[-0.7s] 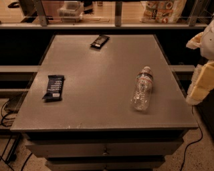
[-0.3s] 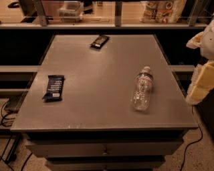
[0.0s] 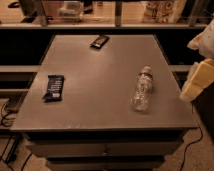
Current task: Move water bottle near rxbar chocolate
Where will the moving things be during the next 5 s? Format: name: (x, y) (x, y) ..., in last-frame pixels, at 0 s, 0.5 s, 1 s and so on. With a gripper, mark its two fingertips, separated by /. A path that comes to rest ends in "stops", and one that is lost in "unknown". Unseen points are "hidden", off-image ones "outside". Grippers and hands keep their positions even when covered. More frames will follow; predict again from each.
clear plastic water bottle: (143, 89) (143, 89) (143, 89) (143, 89) (143, 89) (143, 89) (143, 89) (143, 89) (144, 88) (148, 87) (152, 83)
robot gripper: (185, 98)/(191, 46) (170, 91)/(191, 53) (163, 88)/(192, 57) (160, 86)/(191, 60) (154, 83)/(189, 64) (148, 82)/(186, 71) (143, 84)/(182, 77) (137, 88)/(177, 83) (134, 91)/(173, 88) (136, 94)/(165, 91) (141, 90)/(160, 86)

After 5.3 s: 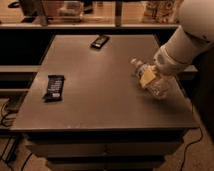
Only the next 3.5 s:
clear plastic water bottle: (152, 79) (151, 66) (151, 61) (146, 58) (135, 52) (129, 49) (122, 46) (117, 45)
robot gripper: (144, 87)/(159, 80) (144, 73)/(159, 67) (144, 68)/(159, 62) (138, 64)/(155, 60) (128, 57)/(144, 55) (122, 52)/(137, 53) (115, 48)/(130, 51) (110, 44)/(126, 49)

